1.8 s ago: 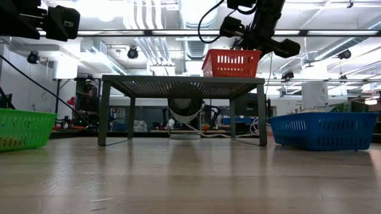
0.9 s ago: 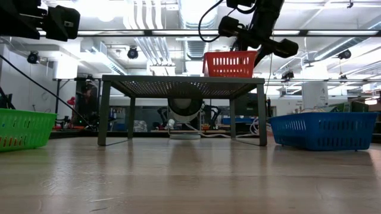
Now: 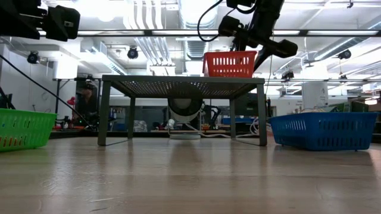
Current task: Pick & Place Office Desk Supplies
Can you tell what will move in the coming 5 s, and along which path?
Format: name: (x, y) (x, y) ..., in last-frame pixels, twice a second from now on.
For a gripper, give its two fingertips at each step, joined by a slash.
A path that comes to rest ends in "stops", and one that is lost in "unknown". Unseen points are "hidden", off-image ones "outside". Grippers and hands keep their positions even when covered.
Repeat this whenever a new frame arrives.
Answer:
blue plastic basket: (323, 131) (323, 131) (323, 131) (323, 131) (323, 131) (323, 131) (323, 131) (324, 131) (324, 129) (323, 123) (323, 118)
robot's right gripper: (238, 69)/(250, 74) (237, 68)/(249, 72) (241, 49)/(252, 54) (256, 23)/(262, 30) (311, 34)/(307, 38) (345, 83)/(332, 84) (355, 104)/(342, 103) (360, 127)/(347, 123) (341, 122)/(336, 120) (338, 120)/(337, 120) (337, 113)/(337, 112)

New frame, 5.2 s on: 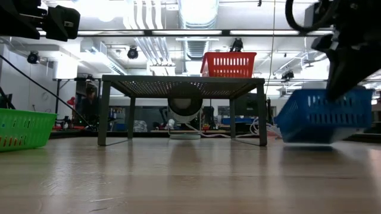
blue plastic basket: (323, 115) (314, 95) (303, 64) (272, 29) (227, 20) (193, 24) (180, 43) (175, 51) (177, 58) (182, 66) (182, 67)
robot's right gripper: (332, 100)/(331, 100) (322, 84)/(322, 84) (311, 50)/(311, 49) outside outside (192, 3)/(191, 3) (181, 26)/(181, 26) (175, 38)/(175, 38) (175, 43)/(175, 43) (181, 56)/(181, 56) (181, 59)/(181, 59)

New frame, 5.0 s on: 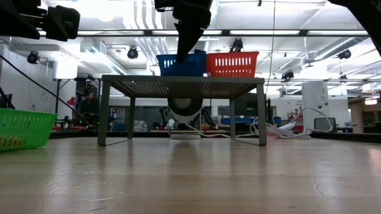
robot's right gripper: (181, 59)/(181, 59) (179, 59)/(179, 59) (180, 57)/(180, 56) (177, 45)/(178, 44) (187, 24)/(188, 22) (190, 31)/(190, 30) (219, 32)/(220, 31) (216, 31)/(217, 31) (238, 48)/(237, 46) (238, 57)/(238, 56) (241, 61)/(241, 60)

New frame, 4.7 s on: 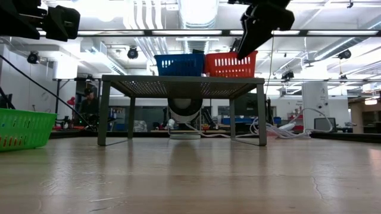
robot's right gripper: (239, 58)/(238, 57) (241, 61)/(241, 60) (245, 59)/(245, 59) (242, 55)/(242, 55) (242, 55)/(241, 55) (244, 30)/(243, 31) (242, 10)/(242, 11) (280, 9)/(279, 12) (297, 33)/(295, 35) (301, 58)/(299, 59) (300, 61)/(298, 62)

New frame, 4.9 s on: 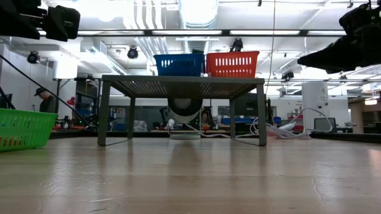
green plastic basket: (13, 130) (13, 130) (13, 130) (13, 130) (13, 130) (13, 130) (13, 130) (13, 130) (13, 130) (12, 126) (11, 122)
robot's left gripper: (66, 39)/(38, 37) (66, 39)/(38, 37) (66, 39)/(38, 37) (71, 35)/(44, 33) outside (104, 23)/(98, 12) (99, 44)/(99, 31) (52, 76)/(54, 69) (37, 95)/(33, 93) (38, 109)/(28, 109) (34, 121)/(24, 121)

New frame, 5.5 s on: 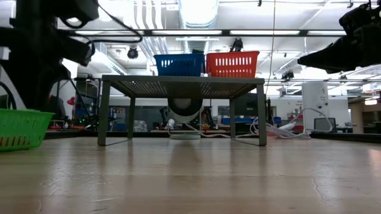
green plastic basket: (10, 130) (10, 130) (7, 130) (8, 130) (12, 123) (20, 107) (43, 39) (88, 40) (105, 52) (114, 58) (123, 62)
robot's left gripper: (38, 112)/(30, 110) (46, 111)/(35, 111) (36, 125)/(24, 124) (28, 125)/(23, 124) (35, 122)/(34, 121) (49, 93)/(49, 93) (75, 49)/(75, 49) (104, 42)/(104, 42) (118, 55)/(118, 54) (133, 55)/(133, 54) (136, 70)/(136, 70)

